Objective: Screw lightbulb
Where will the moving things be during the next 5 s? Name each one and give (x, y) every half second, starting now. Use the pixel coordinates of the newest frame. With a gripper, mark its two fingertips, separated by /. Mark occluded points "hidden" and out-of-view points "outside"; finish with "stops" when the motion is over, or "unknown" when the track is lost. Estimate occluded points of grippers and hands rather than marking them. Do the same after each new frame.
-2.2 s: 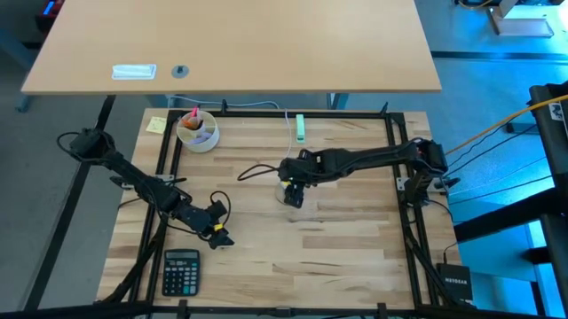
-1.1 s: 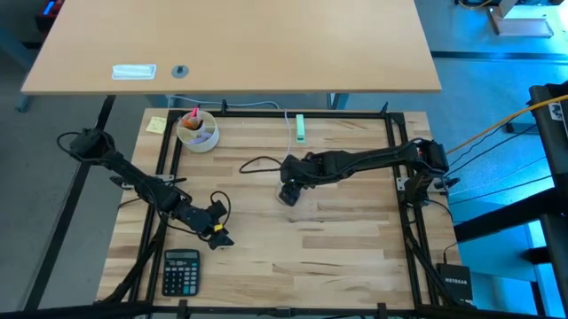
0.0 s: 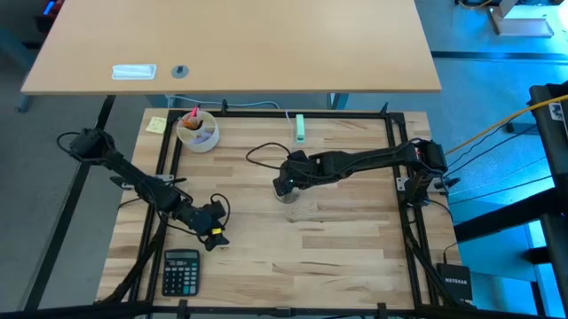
robot's right gripper: (281, 184)/(297, 178) (280, 184)/(298, 174) (287, 194)/(288, 171) (291, 187)/(285, 165) (295, 185)/(287, 163) (291, 186)/(283, 166) (291, 189)/(283, 169) (294, 190)/(286, 171) (288, 190)/(282, 170) (287, 187)/(283, 172) (285, 186)/(284, 170)

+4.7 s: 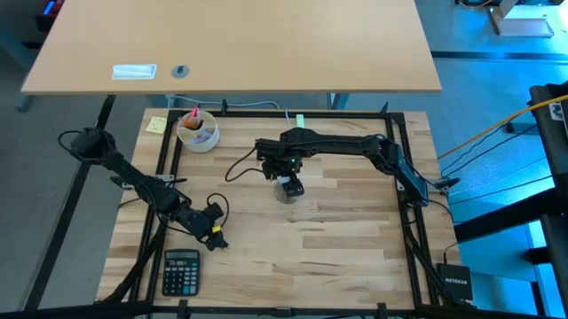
robot's right gripper: (287, 188)/(283, 172) (284, 184)/(286, 168) (281, 180)/(290, 167) (276, 177)/(290, 169) (275, 178)/(292, 166) (272, 176)/(288, 160) (288, 182)/(285, 160) (289, 185)/(286, 164) (284, 183)/(282, 164) stops

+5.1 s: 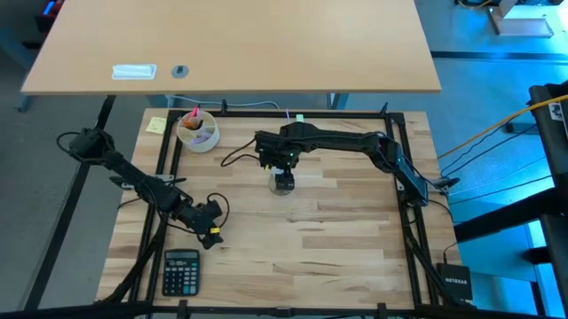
robot's right gripper: (280, 183)/(280, 167) (278, 182)/(283, 167) (275, 179)/(286, 168) (271, 176)/(286, 170) (270, 179)/(288, 171) (272, 176)/(288, 164) (280, 183)/(287, 163) (276, 182)/(274, 161) (276, 183)/(274, 162) (280, 181)/(278, 160) (279, 179)/(277, 163)

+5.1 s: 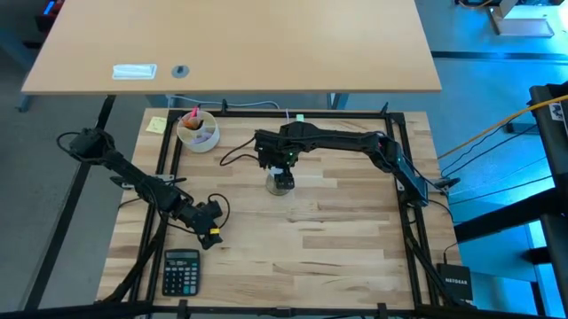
robot's right gripper: (279, 179)/(278, 163) (277, 177)/(281, 162) (273, 174)/(284, 163) (270, 170)/(285, 164) (269, 170)/(286, 165) (270, 164)/(287, 154) (278, 176)/(282, 159) (292, 177)/(290, 157) (280, 171)/(276, 151) (275, 168)/(274, 147) (264, 162)/(268, 142)

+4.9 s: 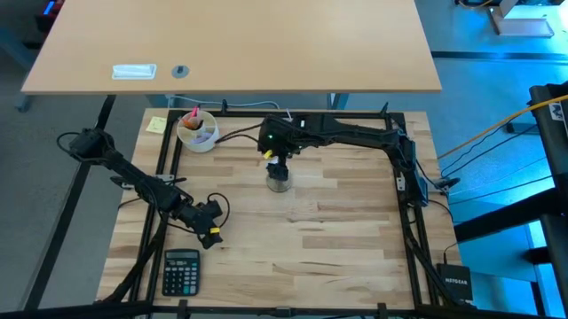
robot's right gripper: (266, 167)/(269, 146) (275, 173)/(278, 153) (276, 174)/(277, 152) (277, 178)/(278, 156) (277, 174)/(279, 157) (276, 173)/(284, 158) (274, 172)/(287, 162) (273, 169)/(289, 165) (271, 171)/(288, 173) (268, 172)/(289, 172) (272, 168)/(292, 164)

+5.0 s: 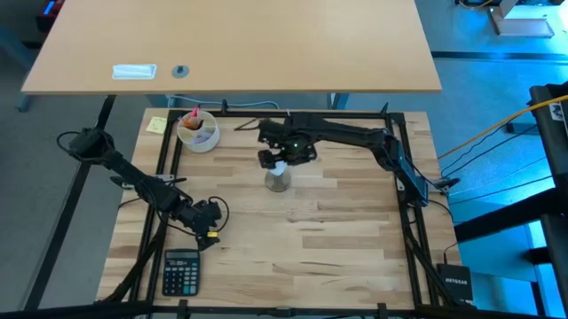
robot's left gripper: (216, 226)/(220, 240) (218, 228)/(222, 241) (229, 202)/(230, 204) (227, 179)/(227, 179) (228, 174)/(228, 174) (227, 170)/(227, 170) (227, 172)/(227, 172) (227, 174)/(227, 175) (228, 173)/(228, 173) (229, 174)/(229, 174) (232, 176)/(232, 176)
robot's right gripper: (272, 168)/(292, 164) (277, 157)/(294, 147) (280, 150)/(281, 150) (269, 135)/(269, 134) (273, 151)/(273, 151) (305, 168)/(305, 168) (312, 181)/(312, 181) (312, 180)/(312, 180) (311, 180)/(311, 180) (301, 166)/(301, 166) (287, 168)/(287, 164)

